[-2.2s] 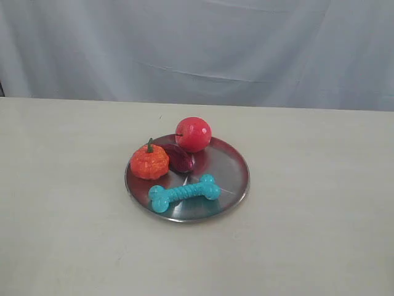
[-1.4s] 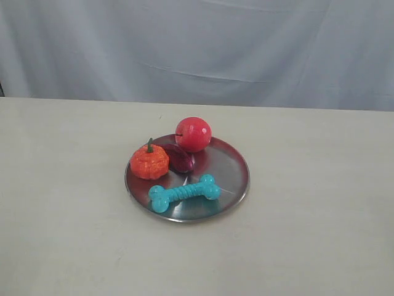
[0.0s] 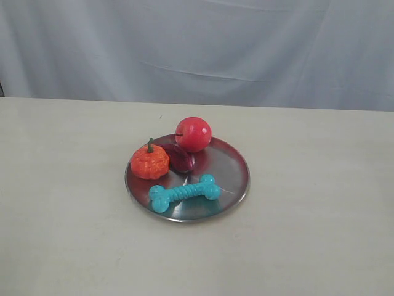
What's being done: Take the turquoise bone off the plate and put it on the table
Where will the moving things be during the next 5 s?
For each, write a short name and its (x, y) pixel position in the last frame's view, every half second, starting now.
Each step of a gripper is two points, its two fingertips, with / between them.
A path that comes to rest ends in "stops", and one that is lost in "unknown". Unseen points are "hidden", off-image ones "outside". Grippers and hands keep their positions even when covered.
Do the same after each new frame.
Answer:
turquoise toy bone: (184, 193) (184, 193) (184, 193) (184, 193) (184, 193) (184, 193) (184, 192) (199, 161) (226, 110) (267, 73) (287, 129)
robot's right gripper: outside (316, 35)/(316, 35) (283, 74)/(283, 74) (219, 135)/(219, 135) (206, 167)/(214, 146) (189, 191)/(196, 171) (170, 205)/(177, 183) (173, 194)/(178, 181) (170, 118)/(179, 109) (258, 62)/(272, 59) (278, 117)/(291, 116)

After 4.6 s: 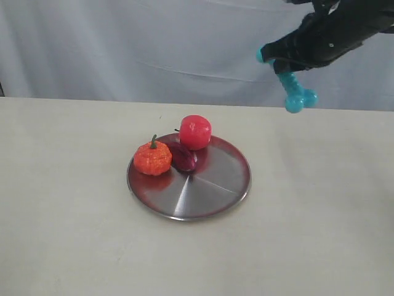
turquoise toy bone: (287, 78) (287, 141) (286, 164) (285, 174) stops
robot's right gripper: (274, 68)/(288, 66) (278, 130)/(291, 130) (276, 164)/(288, 163) (272, 159)/(294, 158) (311, 18)/(311, 18) outside outside outside outside outside outside

